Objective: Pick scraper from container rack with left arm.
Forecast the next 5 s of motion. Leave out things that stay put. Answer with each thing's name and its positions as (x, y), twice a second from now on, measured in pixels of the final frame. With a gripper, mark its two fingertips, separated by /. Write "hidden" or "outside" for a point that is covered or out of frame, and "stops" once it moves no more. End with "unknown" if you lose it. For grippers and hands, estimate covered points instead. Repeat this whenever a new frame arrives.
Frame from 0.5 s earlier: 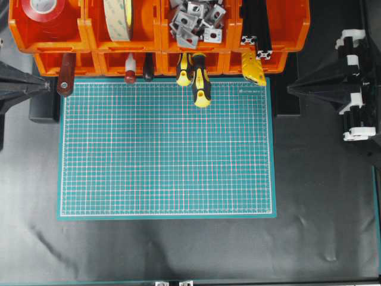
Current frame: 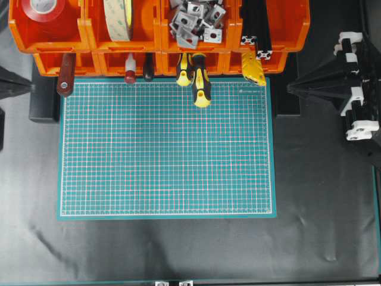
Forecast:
scraper with wooden handle: (71, 46) (71, 46) (71, 46) (71, 46) (71, 46) (71, 46) (71, 46) (73, 50) (83, 94) (92, 137) (169, 159)
robot's left gripper: (32, 81)/(31, 86) (31, 81)/(31, 86) (48, 87)/(48, 91) (64, 114)/(64, 118) (67, 95)/(71, 122) (65, 69)/(70, 112) (64, 60)/(69, 101) (73, 79)/(74, 98) (53, 84)/(55, 97) (46, 147)/(46, 161) (154, 177)/(150, 189)
robot's right gripper: (291, 90)/(290, 83) (291, 90)/(290, 84) (291, 90)/(290, 84) (290, 93)/(289, 87) (290, 93)/(290, 88) (292, 95)/(291, 90) (292, 100)/(291, 94) (293, 105)/(292, 99) (293, 106)/(292, 100) (293, 107)/(292, 102) (298, 104)/(297, 98)

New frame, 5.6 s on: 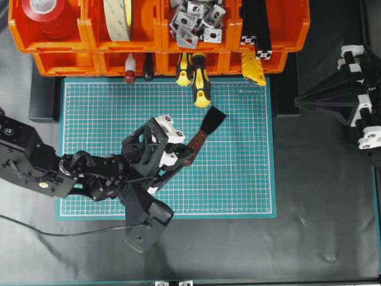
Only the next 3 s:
scraper with wooden handle: (195, 148) (187, 144) (179, 140) (175, 143) stops
robot's left gripper: (195, 154)/(188, 163) (186, 142)/(178, 156) (174, 137)/(160, 174) (137, 154)/(132, 195) (99, 136)/(98, 183) (30, 89)/(25, 140) (6, 52)/(7, 102)

